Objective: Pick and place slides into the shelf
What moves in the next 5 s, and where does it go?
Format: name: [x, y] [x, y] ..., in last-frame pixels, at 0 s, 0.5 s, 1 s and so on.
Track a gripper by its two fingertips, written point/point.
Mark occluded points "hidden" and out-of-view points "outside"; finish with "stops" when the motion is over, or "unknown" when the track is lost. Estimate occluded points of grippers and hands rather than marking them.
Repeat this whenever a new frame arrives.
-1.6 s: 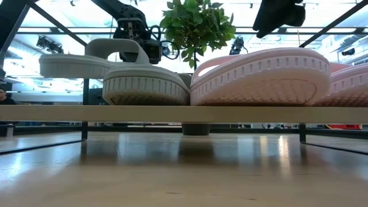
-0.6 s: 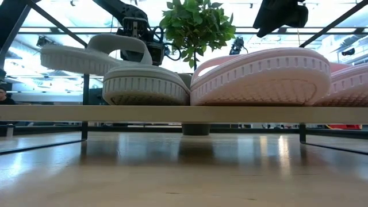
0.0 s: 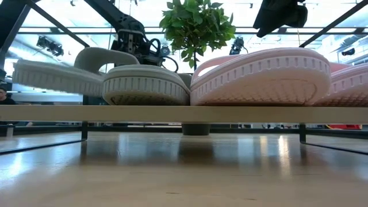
grey slide sandal: [81, 75] [80, 77] [80, 79] [74, 83] [59, 84] [51, 77] [49, 86] stops
robot's left gripper: [129, 84]/[130, 82] [131, 91]/[131, 88] [132, 93]/[132, 91] [132, 94]/[132, 92] [117, 103]/[117, 100] [120, 108]/[121, 103] [120, 111]/[122, 96] [128, 105]/[131, 86] [133, 66]/[132, 54] [138, 23]/[137, 22] [150, 3]/[150, 2]
robot's right gripper: [255, 28]/[258, 36] [255, 28]/[258, 36] [255, 28]/[258, 36] [255, 28]/[258, 36] [255, 28]/[258, 36] [255, 28]/[258, 36] [255, 28]/[258, 36] [255, 28]/[258, 36] [262, 26]/[264, 33] [283, 9]/[285, 17] outside/[297, 5]

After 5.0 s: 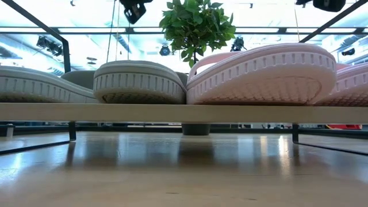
robot's left gripper: [150, 3]/[150, 2] outside outside outside [120, 7]/[120, 7] [108, 22]/[108, 22] [100, 12]/[100, 12] [91, 22]/[91, 22] [91, 45]/[91, 45] stops
robot's right gripper: outside/[297, 5] outside [333, 2]/[333, 2] [330, 1]/[330, 1] [327, 2]/[327, 2] [325, 2]/[325, 2] [325, 2]/[325, 2] [325, 2]/[325, 2] [326, 2]/[326, 2] [322, 3]/[322, 3] [325, 17]/[325, 17]

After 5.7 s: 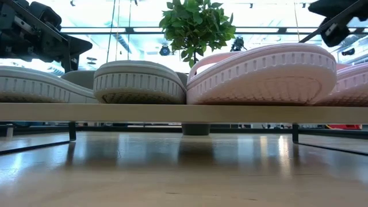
robot's right gripper: [311, 8]/[311, 8] [294, 24]/[294, 24] [292, 39]/[292, 39] [291, 41]/[291, 41] [295, 46]/[295, 46] stops

